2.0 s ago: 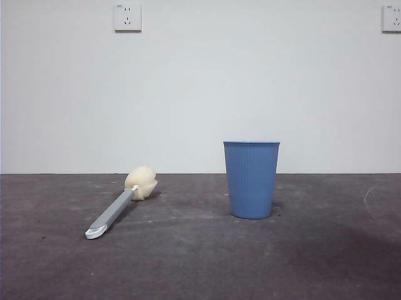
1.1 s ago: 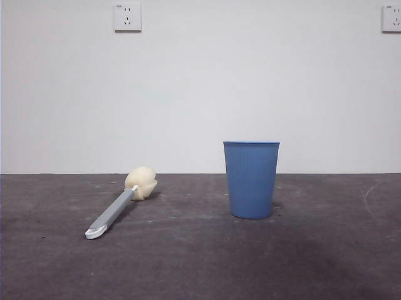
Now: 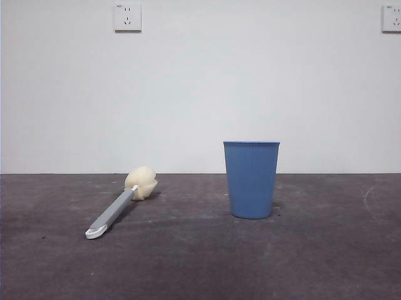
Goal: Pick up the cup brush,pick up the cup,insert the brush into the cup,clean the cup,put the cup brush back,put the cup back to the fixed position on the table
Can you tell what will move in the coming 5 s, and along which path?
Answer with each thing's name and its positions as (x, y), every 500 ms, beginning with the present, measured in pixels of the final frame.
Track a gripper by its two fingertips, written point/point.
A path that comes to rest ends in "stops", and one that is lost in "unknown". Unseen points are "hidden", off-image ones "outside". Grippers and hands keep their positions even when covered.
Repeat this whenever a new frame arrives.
sponge cup brush with grey handle: (125, 200) (125, 200) (125, 200) (125, 200) (125, 200) (125, 200) (125, 200) (125, 200) (128, 199) (137, 196) (144, 135)
left gripper: outside outside (23, 76)/(73, 47) (62, 173)/(122, 173) (65, 210)/(129, 216) (76, 220)/(126, 225) (78, 227)/(120, 230) (85, 227)/(113, 231) (91, 225)/(109, 231) (97, 219)/(114, 225) (96, 154)/(111, 160)

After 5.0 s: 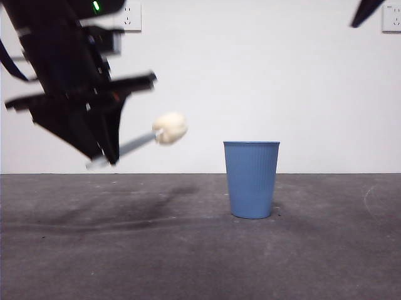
sponge cup brush with grey handle: (145, 139) (105, 42) (95, 37) (95, 37) (95, 41) (94, 47) (112, 50) (147, 88) (173, 113) (197, 127) (134, 113)
blue ribbed cup: (251, 179) (251, 179) (251, 179) (251, 179) (251, 178) (249, 176) (284, 113) (312, 118) (294, 114) (277, 113) (277, 114)
left gripper: (98, 159)/(114, 164) (32, 54)/(50, 62) (23, 49)/(38, 56) (22, 49)/(37, 56) (19, 51)/(33, 58) (11, 55)/(24, 63) (1, 58)/(12, 68) (0, 87)/(8, 99) (49, 116)/(56, 127) (83, 140)/(90, 149) (3, 112)/(4, 124)
right gripper: (353, 26)/(400, 62) (292, 123)/(339, 160) (247, 188)/(296, 203) (226, 203)/(272, 210) (216, 200)/(254, 206) (220, 202)/(249, 203) (277, 155)/(293, 143) (345, 159)/(342, 141) (330, 157)/(322, 138) (312, 154)/(304, 136) (313, 155)/(304, 137)

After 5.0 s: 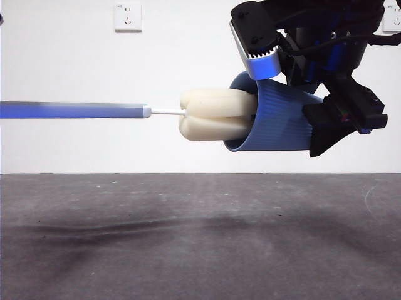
sponge cup brush with grey handle: (132, 112) (183, 132) (172, 131) (109, 91) (93, 88) (126, 159) (128, 192) (124, 200) stops
blue ribbed cup: (277, 114) (272, 115) (271, 117) (272, 111) (271, 102) hidden hidden hidden (279, 21) (261, 133) (269, 169)
left gripper: (0, 111)/(0, 122) (58, 147)/(66, 158) (46, 147)/(51, 158) (0, 95)/(0, 106) (23, 102)/(27, 111) (78, 196)/(94, 201) (89, 227)/(107, 231) (80, 234)/(129, 226) (64, 137)/(113, 119) (0, 46)/(40, 18) (0, 35)/(21, 10)
right gripper: (313, 155)/(305, 137) (310, 157)/(301, 139) (310, 161)/(301, 142) (297, 158)/(300, 141) (280, 154)/(297, 139) outside outside outside (248, 44)/(297, 41) (241, 169)/(278, 161) (247, 202)/(283, 197)

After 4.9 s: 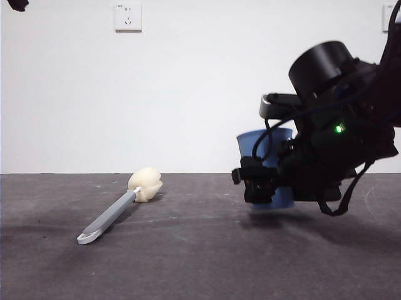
blue ribbed cup: (268, 168) (271, 175) (271, 179) stops
left gripper: (0, 34)/(22, 10) (0, 36)/(17, 12) (0, 38)/(12, 15) (0, 39)/(11, 16) (0, 41)/(3, 18) outside outside outside outside outside outside
right gripper: (247, 199)/(282, 195) (247, 210)/(286, 204) (249, 217)/(302, 211) (279, 174)/(341, 173) (345, 47)/(392, 54) outside outside outside outside outside outside

